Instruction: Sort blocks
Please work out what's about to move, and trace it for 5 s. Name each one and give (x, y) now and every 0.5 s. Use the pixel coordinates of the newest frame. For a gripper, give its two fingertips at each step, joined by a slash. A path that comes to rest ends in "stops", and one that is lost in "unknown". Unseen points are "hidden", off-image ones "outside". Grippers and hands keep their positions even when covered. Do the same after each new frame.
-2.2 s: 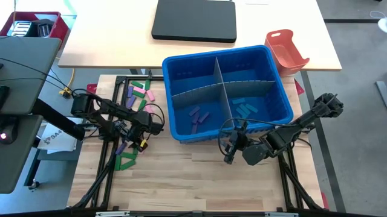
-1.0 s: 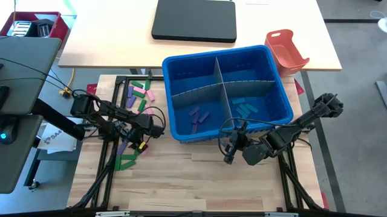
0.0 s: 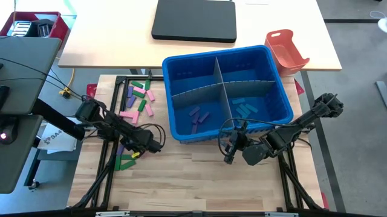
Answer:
robot's left gripper: (123, 143)/(123, 143) (130, 144)/(130, 144) (121, 144)/(121, 144) (121, 145)/(121, 145) (123, 149)/(123, 149) (117, 146)/(117, 146) (120, 149)/(120, 149) (127, 150)/(127, 150) (123, 145)/(123, 145) (117, 148)/(117, 148) (135, 147)/(135, 147)

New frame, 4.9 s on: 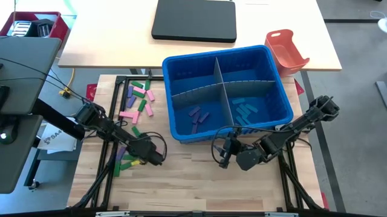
purple block: (121, 154) (120, 154) (120, 154) (120, 154) (126, 151) (135, 146) (139, 144) (138, 144) (138, 142) (150, 125) (188, 111)
robot's left gripper: (132, 148)/(132, 148) (125, 147)/(127, 149) (121, 149)/(126, 153) (121, 150)/(125, 153) (129, 145)/(133, 148) (142, 139)/(145, 142) (139, 136)/(143, 140) (140, 139)/(145, 143) (140, 140)/(143, 141) (150, 124)/(152, 127) (192, 109)/(193, 113)
robot's right gripper: (210, 143)/(213, 135) (210, 143)/(213, 135) (210, 143)/(213, 135) (210, 143)/(213, 135) (210, 143)/(213, 135) (210, 143)/(213, 135) (210, 143)/(213, 135) (210, 143)/(213, 135) (210, 143)/(213, 135) (210, 143)/(213, 135) (217, 147)/(220, 139)

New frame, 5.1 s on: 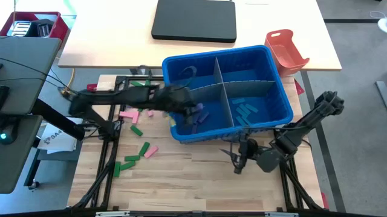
purple block: (197, 108) (207, 109) (206, 113) (207, 119) (207, 125) stops
robot's left gripper: (198, 105)/(199, 109) (208, 106)/(210, 108) (202, 112)/(204, 114) (201, 118)/(203, 120) (200, 120)/(203, 123) (200, 114)/(204, 119) (178, 102)/(183, 109) (147, 108)/(154, 113) (137, 107)/(144, 110) (136, 98)/(141, 100) (129, 101)/(133, 103)
robot's right gripper: (220, 149)/(222, 140) (224, 155)/(225, 146) (224, 154)/(225, 145) (224, 154)/(225, 145) (224, 154)/(225, 145) (224, 154)/(226, 145) (224, 153)/(226, 144) (218, 154)/(219, 146) (212, 142)/(214, 134) stops

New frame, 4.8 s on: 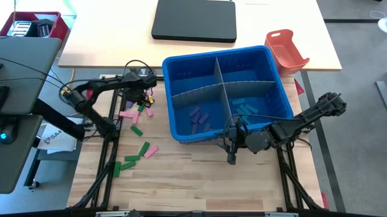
purple block: (131, 101) (133, 104) (135, 106) (137, 109) (137, 109) (136, 108) (136, 107) (136, 106) (136, 105) (160, 100) (184, 94)
robot's left gripper: (132, 101)/(137, 103) (130, 99)/(130, 99) (136, 103)/(136, 103) (138, 104)/(140, 105) (136, 101)/(141, 104) (133, 102)/(138, 105) (136, 99)/(141, 102) (135, 102)/(139, 105) (136, 102)/(138, 104) (138, 84)/(141, 86) (178, 86)/(180, 89)
robot's right gripper: (212, 142)/(214, 134) (212, 142)/(214, 134) (212, 142)/(214, 134) (212, 142)/(214, 134) (213, 142)/(214, 134) (213, 142)/(214, 134) (213, 142)/(214, 134) (213, 142)/(214, 134) (213, 142)/(214, 134) (215, 149)/(216, 141) (227, 151)/(227, 142)

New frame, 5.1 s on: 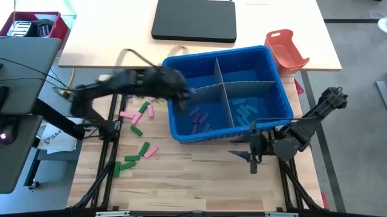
purple block: (189, 93) (197, 108) (201, 113) (203, 116) hidden hidden hidden (203, 117) stops
robot's left gripper: (189, 91)/(191, 95) (205, 106)/(203, 109) (204, 106)/(202, 109) (204, 113)/(201, 115) (204, 116)/(201, 118) (205, 117)/(201, 121) (204, 112)/(199, 119) (202, 105)/(200, 114) (184, 94)/(183, 105) (158, 75)/(161, 87) (138, 78)/(146, 86)
robot's right gripper: (229, 152)/(230, 143) (230, 158)/(230, 149) stops

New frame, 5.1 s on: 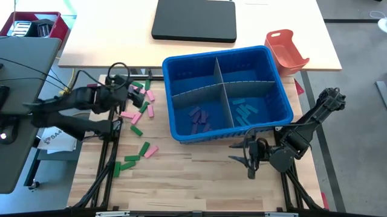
robot's left gripper: (133, 80)/(141, 85) (134, 84)/(135, 85) (132, 91)/(132, 91) (131, 92)/(131, 92) (132, 95)/(132, 95) (131, 94)/(131, 94) (131, 94)/(131, 94) (133, 100)/(133, 100) (130, 96)/(130, 96) (129, 98)/(129, 98) (138, 103)/(138, 103)

